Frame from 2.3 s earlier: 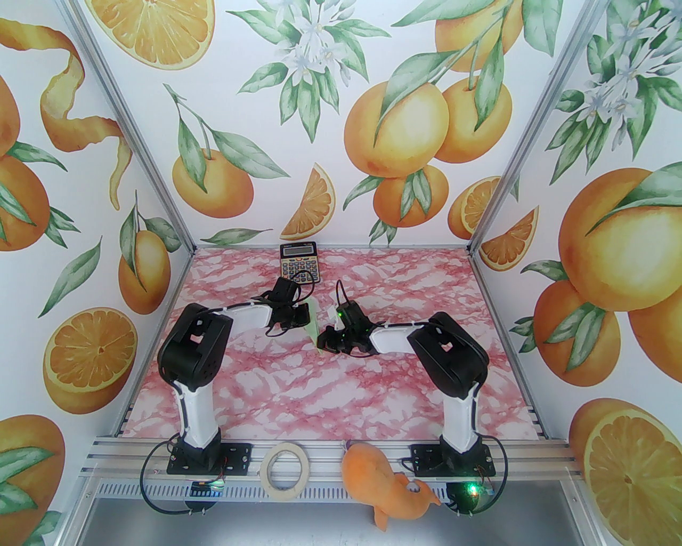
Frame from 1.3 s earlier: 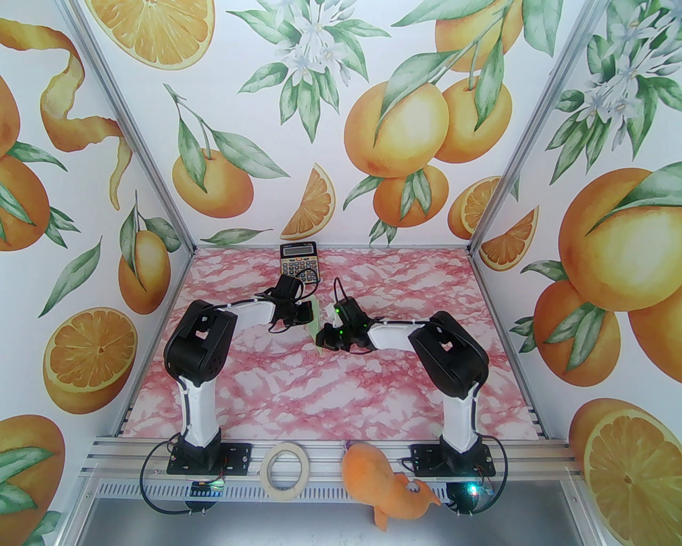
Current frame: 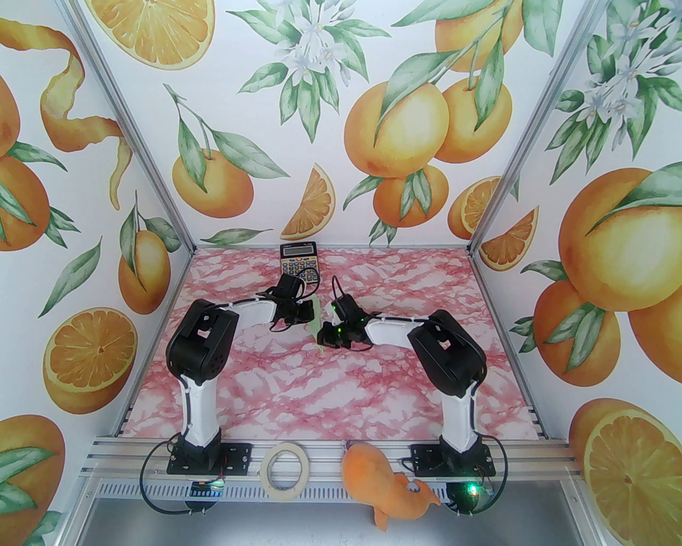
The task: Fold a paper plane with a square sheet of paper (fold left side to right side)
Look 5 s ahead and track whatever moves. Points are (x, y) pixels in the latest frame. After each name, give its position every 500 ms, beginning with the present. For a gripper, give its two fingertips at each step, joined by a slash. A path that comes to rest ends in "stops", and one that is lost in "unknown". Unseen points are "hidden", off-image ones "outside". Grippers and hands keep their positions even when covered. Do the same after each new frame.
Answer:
left gripper: (308, 299)/(311, 301) (307, 290)/(311, 293) (309, 286)/(313, 289) (312, 295)/(315, 299) (316, 293)/(319, 296) (318, 287)/(321, 290) (317, 277)/(320, 280) (311, 260)/(315, 263) (289, 246)/(294, 250) (294, 278)/(298, 281) (304, 312)/(307, 315)
right gripper: (323, 309)/(326, 305) (324, 310)/(327, 306) (324, 310)/(327, 306) (324, 310)/(327, 306) (325, 310)/(328, 305) (325, 309)/(328, 305) (325, 311)/(328, 306) (325, 314)/(328, 310) (329, 311)/(333, 307) (338, 299)/(343, 295) (340, 287)/(345, 283)

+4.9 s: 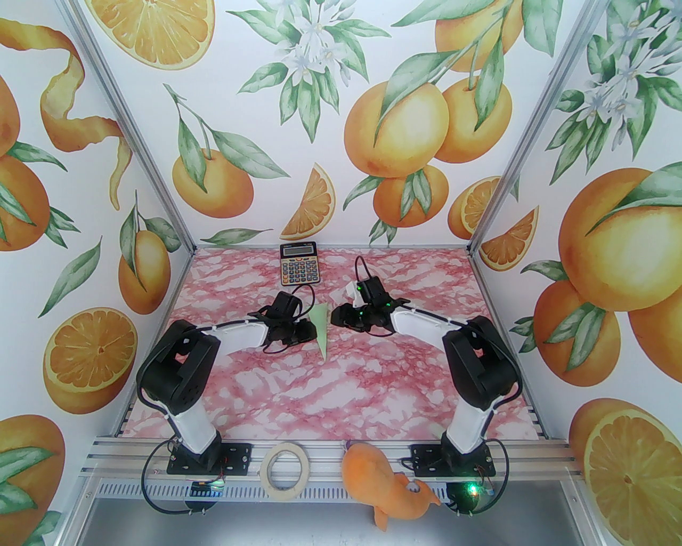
light green paper: (319, 325) (321, 326) (326, 326) (327, 327) (329, 327) (330, 327) stops
left gripper: (304, 312)/(307, 316) (309, 311)/(312, 314) (319, 310)/(322, 314) (322, 313)/(325, 316) (326, 315)/(329, 318) (330, 315)/(334, 318) (335, 315)/(338, 318) (338, 315)/(341, 319) (340, 317)/(343, 321) (342, 315)/(345, 318) (292, 286)/(298, 288)
right gripper: (346, 288)/(352, 284) (330, 291)/(335, 287) (337, 306)/(340, 303) (337, 306)/(340, 303) (338, 307)/(341, 304) (366, 300)/(371, 297) (409, 290)/(414, 287) (423, 292)/(429, 289) (423, 292)/(429, 290) (423, 290)/(430, 288) (429, 283)/(438, 282)

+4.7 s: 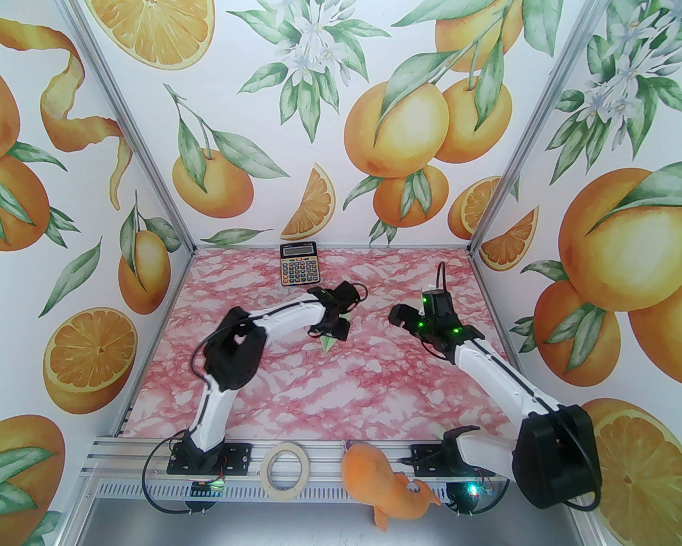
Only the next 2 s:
left gripper: (342, 314)/(345, 317) (259, 266)/(266, 269) (223, 277)/(233, 277) (211, 292)/(222, 291) (218, 290)/(229, 289)
right gripper: (423, 288)/(430, 286) (434, 280)/(443, 279) (436, 289)/(447, 289) (437, 297)/(448, 298) (438, 295)/(451, 297)

